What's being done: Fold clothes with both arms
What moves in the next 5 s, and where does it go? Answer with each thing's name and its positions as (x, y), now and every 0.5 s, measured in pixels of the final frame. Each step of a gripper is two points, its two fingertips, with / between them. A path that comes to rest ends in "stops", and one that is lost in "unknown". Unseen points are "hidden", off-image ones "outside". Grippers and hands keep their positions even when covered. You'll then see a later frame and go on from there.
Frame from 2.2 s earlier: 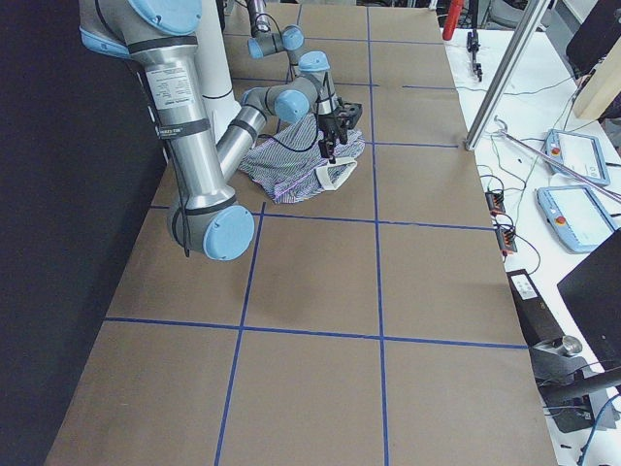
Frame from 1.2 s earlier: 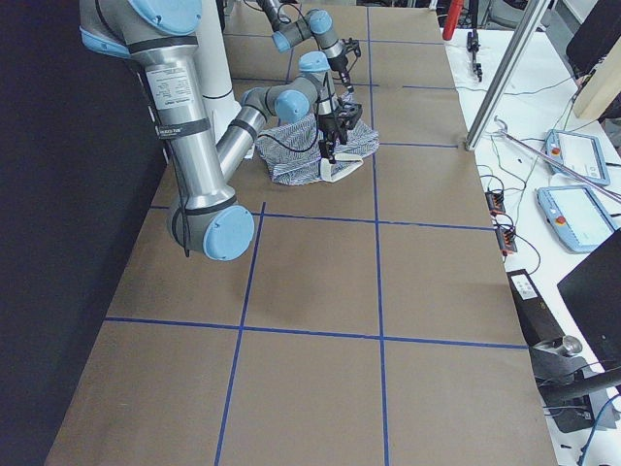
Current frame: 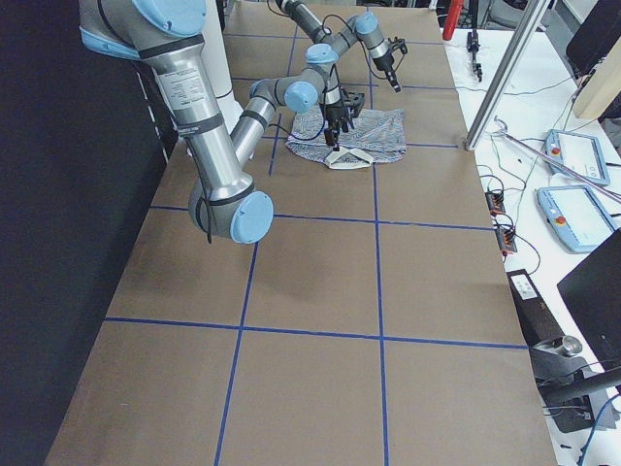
robot's left gripper: (398, 91)/(399, 93) (384, 78)/(384, 79) stops
robot's right gripper: (345, 134)/(337, 151) (328, 127)/(324, 142) (310, 128)/(308, 141) (304, 133)/(303, 145) (301, 141)/(301, 153) (305, 153)/(307, 165) (313, 142)/(316, 153) (317, 134)/(320, 145) (316, 139)/(319, 150) (318, 148)/(321, 159) (325, 158)/(329, 169)

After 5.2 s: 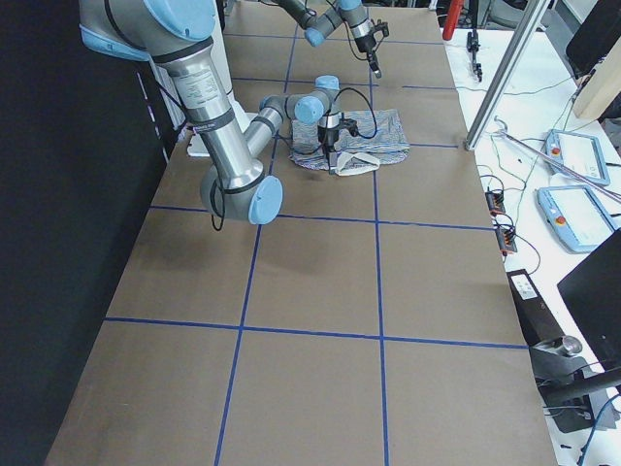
robot's right gripper: (327, 164)/(332, 175) (332, 156)/(338, 167) (347, 138)/(351, 149) (350, 142)/(353, 153) (355, 154)/(360, 164) (363, 165)/(370, 177) (349, 146)/(349, 161) (323, 140)/(313, 153) (314, 154)/(303, 165) (308, 158)/(299, 166) (304, 162)/(300, 165)

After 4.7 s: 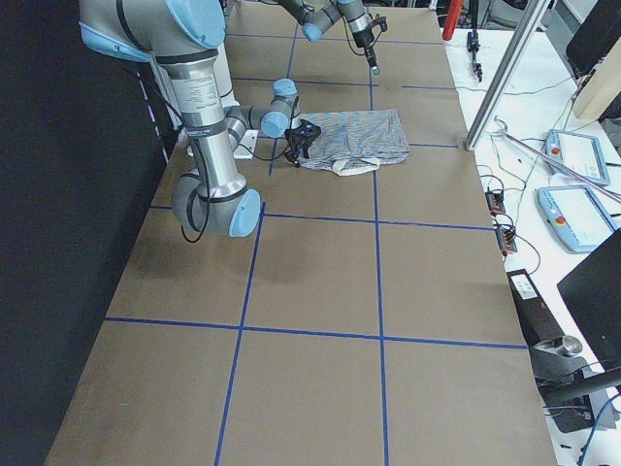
robot's left gripper: (378, 74)/(378, 76) (378, 73)/(378, 75) (372, 74)/(373, 75) (328, 92)/(330, 93) (297, 106)/(300, 108) (289, 111)/(291, 114) (288, 112)/(290, 114) (288, 113)/(289, 113) (286, 102)/(286, 102) (309, 85)/(309, 85) (341, 86)/(342, 86)
robot's right gripper: (307, 158)/(298, 167) (303, 163)/(302, 164) (301, 156)/(301, 156) (291, 145)/(290, 146) (290, 145)/(289, 145) (290, 145)/(289, 145) (290, 145)/(289, 145) (289, 146)/(289, 146) (282, 142)/(282, 143) (304, 134)/(304, 134) (348, 133)/(348, 133)

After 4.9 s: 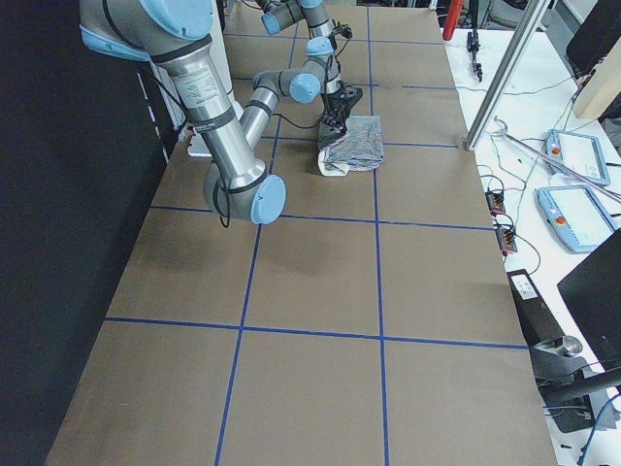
striped shirt with white collar: (349, 141) (355, 142) (360, 143) (362, 144) (365, 145) (368, 144) (371, 144) stops
robot's left gripper: (339, 85)/(339, 85) (356, 95)/(356, 95) (381, 101)/(381, 101) (390, 96)/(392, 98) (366, 110)/(366, 110) (368, 132)/(368, 132) (400, 127)/(400, 127) (411, 115)/(411, 115) (400, 96)/(400, 96) (395, 90)/(395, 90) (392, 87)/(392, 87)
robot's right gripper: (344, 133)/(343, 133) (372, 138)/(371, 139) (389, 146)/(388, 147) (407, 145)/(401, 152) (407, 137)/(395, 153) (401, 140)/(389, 158) (396, 149)/(385, 166) (389, 147)/(378, 164) (383, 141)/(375, 154) (386, 151)/(386, 151) (408, 159)/(408, 159)

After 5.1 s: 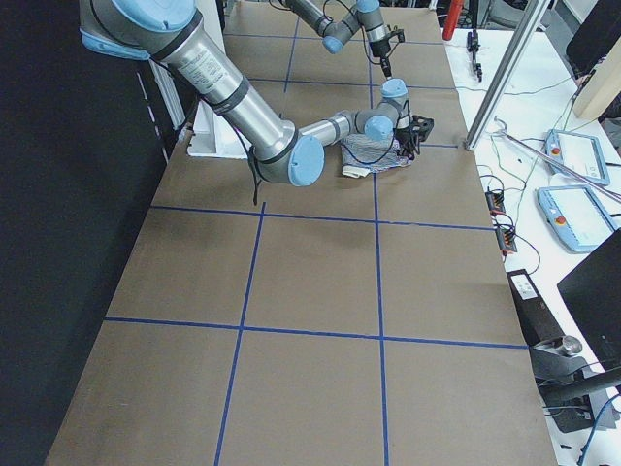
robot's left gripper: (392, 85)/(392, 85) (391, 66)/(391, 66) (393, 29)/(393, 30) outside outside outside outside stops
robot's right gripper: (412, 160)/(412, 160) (426, 182)/(426, 182) (434, 235)/(432, 252) (411, 287)/(415, 320) (380, 313)/(386, 351) (368, 320)/(374, 357) (362, 322)/(369, 358) (358, 320)/(364, 355) (356, 317)/(362, 351) (360, 309)/(366, 343) (359, 310)/(364, 344)

